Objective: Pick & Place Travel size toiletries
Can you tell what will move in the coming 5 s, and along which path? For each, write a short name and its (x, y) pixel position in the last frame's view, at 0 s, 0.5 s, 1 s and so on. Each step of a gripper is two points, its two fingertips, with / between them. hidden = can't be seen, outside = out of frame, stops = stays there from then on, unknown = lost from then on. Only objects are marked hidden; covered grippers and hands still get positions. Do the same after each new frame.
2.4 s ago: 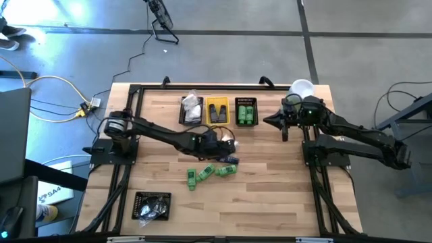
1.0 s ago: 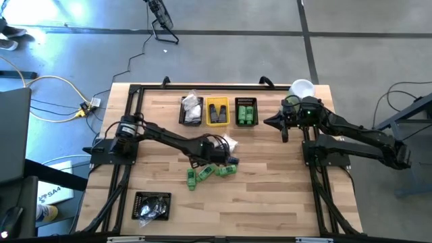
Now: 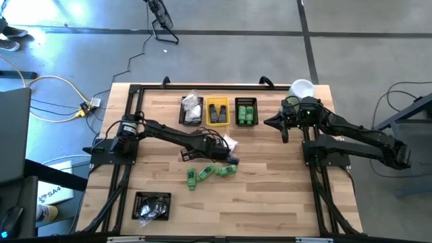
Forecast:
robot's left gripper: (197, 150)/(207, 147) (195, 152)/(205, 150) (195, 152)/(205, 150) (196, 153)/(206, 151) (199, 151)/(204, 150) (199, 151)/(204, 150) (196, 150)/(201, 149) (208, 141)/(214, 142) (215, 118)/(221, 119) (216, 117)/(221, 118) (214, 112)/(219, 114)

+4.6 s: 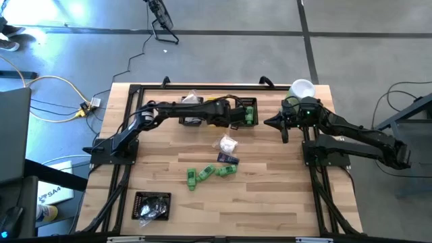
robot's left gripper: (216, 117)/(221, 118) (214, 112)/(219, 113) (212, 112)/(221, 114) (222, 114)/(225, 115) (235, 113)/(235, 114) (242, 117)/(242, 117) (248, 126)/(248, 126) (226, 122)/(226, 122) (194, 120)/(194, 120) (175, 116)/(175, 116) (164, 114)/(164, 114)
robot's right gripper: (264, 122)/(264, 122) (264, 122)/(264, 122) (264, 122)/(264, 122) (264, 122)/(264, 122) (264, 122)/(264, 122) (264, 121)/(264, 121) (266, 114)/(266, 114) (265, 112)/(265, 112) (258, 112)/(258, 112) (247, 112)/(247, 112) (237, 117)/(237, 117)

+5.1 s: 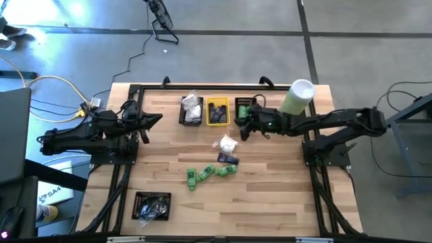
white item in clear bag: (227, 144) (227, 144) (227, 144) (227, 144) (227, 144) (225, 145) (220, 134) (216, 119) (212, 108) (209, 97) (210, 98)
robot's left gripper: (163, 115)/(163, 115) (163, 116)/(163, 116) (163, 116)/(163, 116) (163, 116)/(163, 116) (163, 116)/(163, 116) (163, 116)/(163, 116) (163, 116)/(163, 116) (161, 112)/(164, 117) (161, 106)/(165, 116) (175, 105)/(180, 115) (185, 100)/(190, 109)
robot's right gripper: (234, 120)/(234, 120) (239, 138)/(239, 138) (238, 144)/(243, 144) (228, 143)/(238, 147) (229, 144)/(235, 147) (230, 147)/(231, 147) (225, 138)/(226, 138) (221, 122)/(221, 122) (215, 105)/(215, 105) (215, 98)/(215, 98) (216, 98)/(216, 98)

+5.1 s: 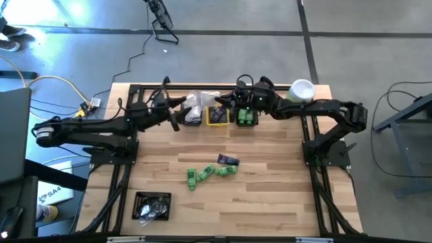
white item in clear bag: (210, 99) (212, 93) (211, 93) (211, 93) (211, 93) (211, 94) (211, 94) (210, 93) (200, 92) (192, 99) (188, 103)
robot's left gripper: (187, 99)/(192, 108) (198, 96)/(203, 104) (207, 93)/(211, 102) (207, 95)/(211, 104) (208, 99)/(210, 102) (209, 101)/(209, 101) (209, 103)/(209, 103) (209, 103)/(209, 103) (200, 101)/(200, 101) (188, 107)/(188, 107) (180, 112)/(180, 112)
robot's right gripper: (216, 98)/(216, 98) (218, 92)/(218, 92) (218, 93)/(218, 93) (219, 92)/(219, 92) (219, 92)/(219, 92) (219, 93)/(219, 93) (218, 95)/(218, 94) (221, 95)/(225, 87) (239, 78)/(247, 71) (240, 76)/(249, 69) (242, 72)/(252, 66)

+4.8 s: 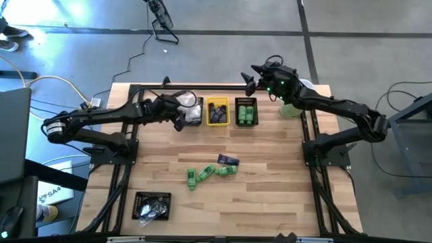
robot's left gripper: (182, 111)/(182, 111) (181, 115)/(181, 115) (184, 117)/(185, 118) (192, 110)/(196, 115) (200, 101)/(202, 104) (202, 101)/(202, 101) (203, 104)/(203, 104) (207, 117)/(207, 117) (206, 113)/(206, 113) (208, 119)/(208, 119) (211, 127)/(211, 128)
robot's right gripper: (242, 73)/(251, 67) (242, 72)/(251, 66) (242, 72)/(251, 66) (241, 73)/(250, 67) (239, 80)/(246, 73) (235, 102)/(239, 94) (235, 116)/(239, 107) (235, 121)/(236, 111) (233, 139)/(233, 129) (229, 157)/(231, 148) (229, 160)/(230, 150)

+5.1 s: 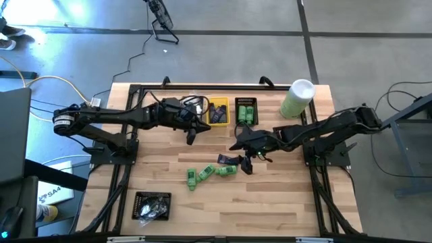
small green bottle: (226, 171) (226, 171) (226, 171) (226, 171) (226, 171) (226, 171) (227, 159) (229, 143) (230, 128) (234, 121) (238, 116)
robot's left gripper: (211, 128)/(211, 128) (210, 126)/(210, 127) (197, 127)/(197, 128) (195, 131)/(195, 132) (194, 132)/(194, 133) (194, 132)/(194, 133) (194, 132)/(194, 133) (194, 132)/(194, 132) (194, 131)/(194, 131) (194, 129)/(194, 130) (194, 127)/(194, 128)
robot's right gripper: (228, 160)/(230, 150) (229, 160)/(230, 150) (224, 167)/(224, 157) (223, 175)/(224, 166) (227, 176)/(227, 166) (228, 176)/(228, 166) (228, 174)/(228, 167) (227, 171)/(227, 164) (229, 136)/(231, 130) (239, 112)/(244, 108) (241, 116)/(246, 113)

